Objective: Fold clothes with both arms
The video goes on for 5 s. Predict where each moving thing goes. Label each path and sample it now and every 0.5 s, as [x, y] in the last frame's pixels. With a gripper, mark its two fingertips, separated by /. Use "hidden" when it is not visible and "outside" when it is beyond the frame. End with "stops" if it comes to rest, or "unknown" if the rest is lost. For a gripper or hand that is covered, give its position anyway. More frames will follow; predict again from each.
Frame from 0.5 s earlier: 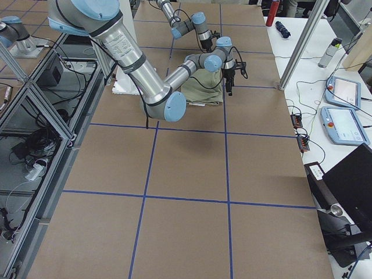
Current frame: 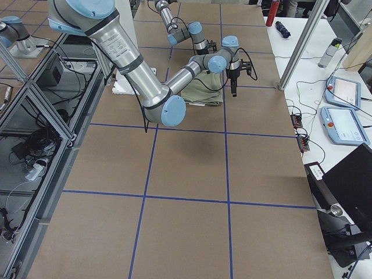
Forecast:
olive green folded garment: [202, 85] [207, 82] [213, 78] stops
robot's left gripper: [208, 69]/[208, 75] [214, 68]/[215, 74] [222, 63]/[224, 69] [227, 47]/[226, 54] [230, 18]/[226, 26] outside outside outside stops
robot's right gripper: [235, 87]/[235, 96] [235, 87]/[234, 96] [234, 87]/[234, 97] [238, 92]/[239, 103] [247, 121]/[253, 135] [238, 159]/[246, 178] [210, 185]/[214, 207] stops

